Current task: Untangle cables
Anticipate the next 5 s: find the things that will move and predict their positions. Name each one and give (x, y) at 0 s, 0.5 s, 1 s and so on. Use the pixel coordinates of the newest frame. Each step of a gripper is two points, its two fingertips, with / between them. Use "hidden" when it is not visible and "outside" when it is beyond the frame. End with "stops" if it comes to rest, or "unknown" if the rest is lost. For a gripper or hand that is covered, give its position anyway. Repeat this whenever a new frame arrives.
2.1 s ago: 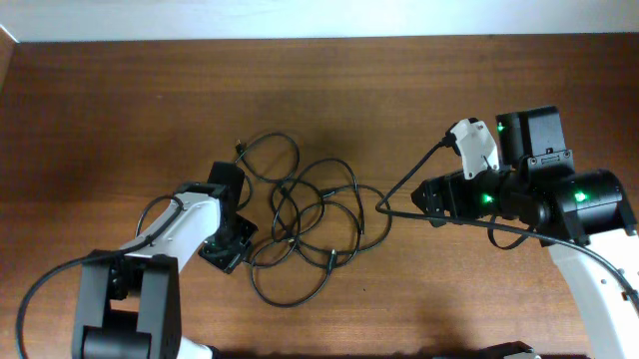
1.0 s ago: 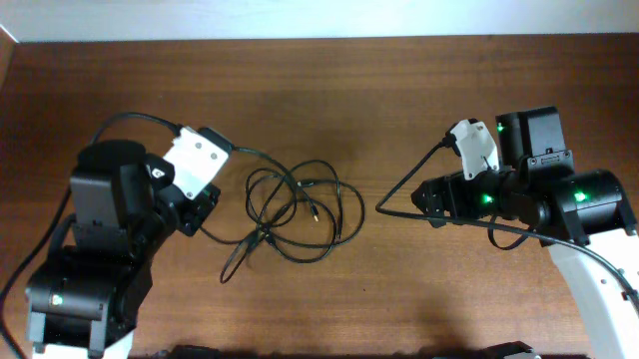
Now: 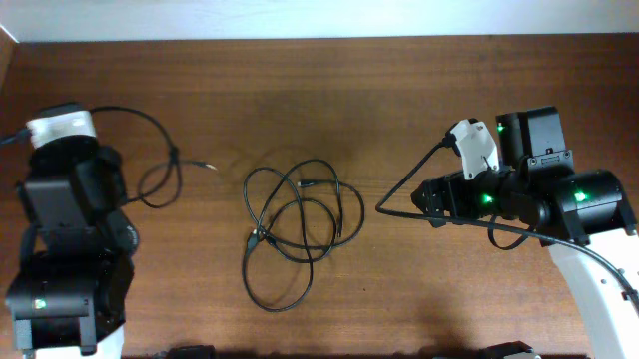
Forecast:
short black cable: (155, 182) (105, 199) (22, 204) (20, 209) (23, 216) (23, 216) (23, 216) (23, 216) (23, 216) hidden hidden
black cable with small gold plugs: (295, 209) (295, 209) (295, 209) (295, 209) (295, 209) (295, 209) (294, 206) (293, 186) (284, 141) (268, 109) (269, 99)
long black cable with large plug: (303, 241) (303, 241) (303, 241) (303, 241) (303, 241) (303, 241) (302, 241) (301, 240) (295, 211) (278, 179) (276, 171)
robot's left gripper: (57, 159)/(57, 159) outside outside outside outside/(21, 214) (153, 159)/(184, 143) (272, 186)/(304, 206) (288, 208)/(288, 208) (271, 51)/(271, 51) (240, 3)/(240, 3) outside
robot's right gripper: (415, 197)/(459, 182) (415, 197)/(459, 182) (415, 197)/(459, 182) (415, 197)/(459, 182) (415, 197)/(459, 182) (417, 197)/(462, 182) (441, 201)/(496, 190) (445, 199)/(500, 192) (443, 202)/(497, 197) (399, 217)/(435, 198) (386, 219)/(414, 194)

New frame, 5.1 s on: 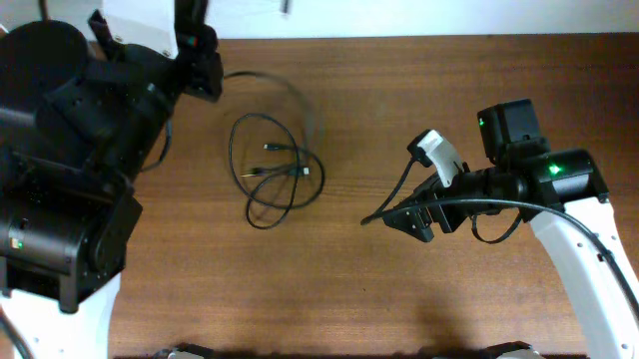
black cable with small gold plugs: (270, 98) (174, 105) (94, 112) (77, 111) (83, 106) stops
robot's left gripper: outside outside outside (48, 90)/(73, 84) (81, 98)/(122, 83) (133, 42)/(179, 37) (242, 127)/(284, 135) (243, 188)/(287, 184) (234, 225)/(276, 219) (251, 221)/(271, 216) (241, 201)/(284, 189)
robot's right gripper: (386, 219)/(414, 194) (386, 219)/(414, 194) (389, 224)/(418, 199) (389, 222)/(418, 198) (391, 223)/(421, 200) (391, 220)/(422, 196) (396, 219)/(429, 196) (397, 223)/(431, 201) stops

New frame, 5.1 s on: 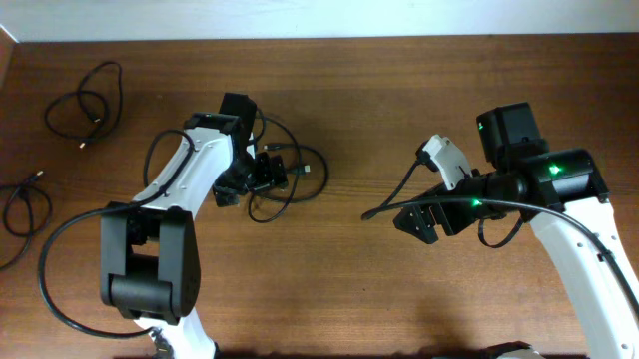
long black cable with large plug: (281, 170) (281, 170) (279, 173) (274, 179) (248, 184) (194, 194) (140, 205) (114, 208) (131, 199) stops
robot's left gripper: (240, 201)/(283, 187) (234, 213)/(275, 196) (234, 223)/(275, 205) (254, 217)/(254, 217) (207, 220)/(207, 220) (134, 250)/(134, 250) (108, 271)/(108, 271) (122, 259)/(128, 239) (96, 261)/(116, 214) (92, 220)/(139, 188) (187, 197)/(242, 202)
robot's right gripper: (397, 223)/(431, 201) (397, 223)/(431, 201) (397, 223)/(431, 201) (397, 223)/(431, 201) (397, 223)/(431, 201) (397, 223)/(431, 201) (397, 223)/(431, 201) (397, 223)/(431, 201) (397, 224)/(432, 202) (398, 200)/(436, 184) (415, 189)/(458, 181)

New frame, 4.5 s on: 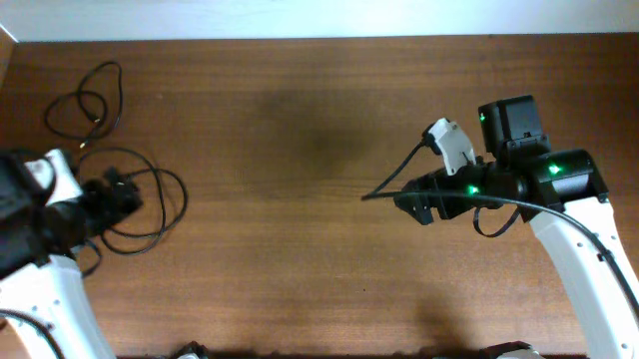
robot's left gripper: (92, 220)/(139, 188) (187, 197)/(242, 202) (228, 199)/(279, 219) (227, 199)/(279, 218) (227, 199)/(279, 218) (227, 199)/(279, 218) (227, 199)/(279, 218) (227, 200)/(278, 219) (220, 207)/(273, 228) (227, 212)/(278, 237) (230, 209)/(280, 235)
robot's right gripper: (398, 200)/(436, 184) (415, 189)/(458, 181) (419, 192)/(469, 183) stops

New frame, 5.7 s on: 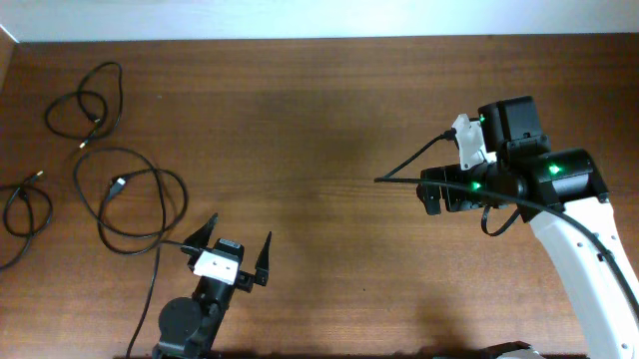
robot's left gripper: (217, 214)/(268, 232) (188, 215)/(241, 222) stops
robot's right gripper: (420, 191)/(470, 184) (420, 191)/(470, 184) (420, 191)/(470, 184) (420, 191)/(470, 184) (420, 191)/(470, 184) (420, 191)/(470, 184) (417, 173)/(468, 163) (420, 227)/(467, 217) (423, 247)/(470, 235) (428, 242)/(476, 228) (424, 228)/(472, 214)

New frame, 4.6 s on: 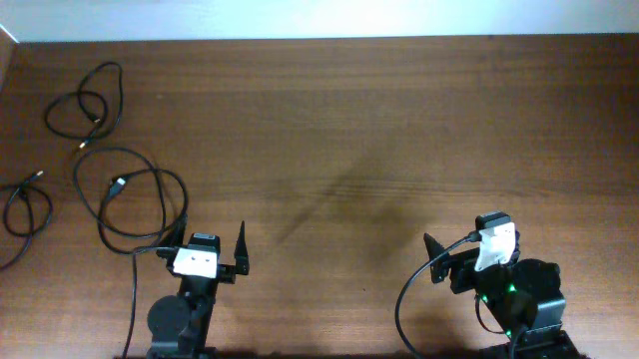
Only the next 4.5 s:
robot's right gripper: (427, 235)/(475, 221) (424, 230)/(472, 214) (427, 229)/(477, 212) (446, 221)/(500, 211) (450, 218)/(503, 213) (450, 218)/(502, 214) (458, 216)/(511, 214) (465, 215)/(519, 215) stops

